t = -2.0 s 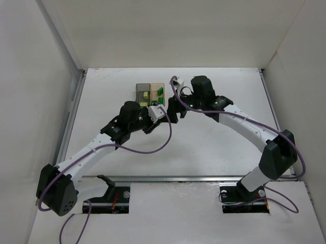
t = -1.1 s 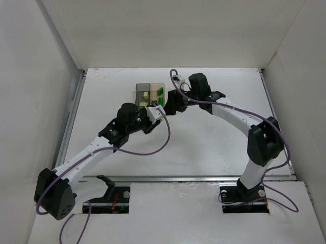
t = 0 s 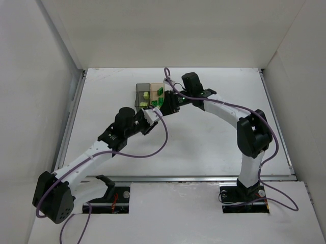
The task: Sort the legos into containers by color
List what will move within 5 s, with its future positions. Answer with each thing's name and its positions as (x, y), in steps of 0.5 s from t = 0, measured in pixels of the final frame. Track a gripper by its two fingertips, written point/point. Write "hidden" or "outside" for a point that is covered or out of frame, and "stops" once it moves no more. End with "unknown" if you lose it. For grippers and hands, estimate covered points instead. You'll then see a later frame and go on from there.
lime green lego brick: hidden (167, 98) (177, 94) (183, 93) (181, 97) (175, 104) (172, 107) stops
lime green lego piece: hidden (165, 102) (175, 98) (181, 97) (182, 98) hidden hidden (169, 111) stops
robot's left gripper: (153, 117)/(156, 122) (146, 125)/(150, 130) (154, 97)/(158, 100) (151, 94)/(161, 104) (160, 97)/(166, 117) (172, 102)/(178, 123) (171, 104)/(176, 118) (166, 103)/(174, 121) (159, 103)/(168, 123) (165, 107)/(172, 125) (169, 107)/(174, 117)
robot's right gripper: (157, 115)/(159, 115) (164, 104)/(166, 104) (177, 97)/(181, 98) (179, 99)/(184, 99) (181, 98)/(186, 97) (167, 113)/(170, 110) (167, 115)/(170, 113) (167, 116)/(170, 114) (166, 115)/(169, 112) stops

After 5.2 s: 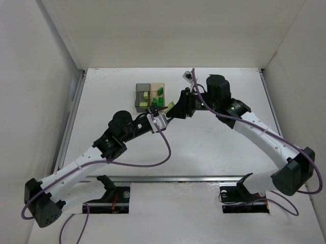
lime green lego brick: (171, 106) (171, 106) (170, 106) (167, 102) (157, 81) (146, 94) (145, 93) hidden hidden (145, 92) (145, 92)
lime green lego piece: (167, 110) (167, 111) (167, 112) (169, 114) hidden hidden hidden (146, 97) (145, 98) stops
robot's left gripper: (169, 107)/(173, 116) (170, 108)/(173, 115) (169, 110)/(172, 116) (167, 110)/(170, 117) (143, 121)/(148, 126) (127, 120)/(132, 124) (135, 95)/(139, 98) (142, 90)/(148, 95) (132, 84)/(147, 92) (84, 106)/(104, 102) (86, 115)/(107, 110)
robot's right gripper: (166, 114)/(168, 112) (166, 114)/(168, 112) (166, 110)/(171, 107) (171, 107)/(173, 106) (161, 81)/(165, 80) (142, 91)/(148, 92) (141, 87)/(151, 88) (176, 68)/(187, 70) (185, 71)/(198, 70) (250, 92)/(269, 101) (256, 98)/(275, 109)

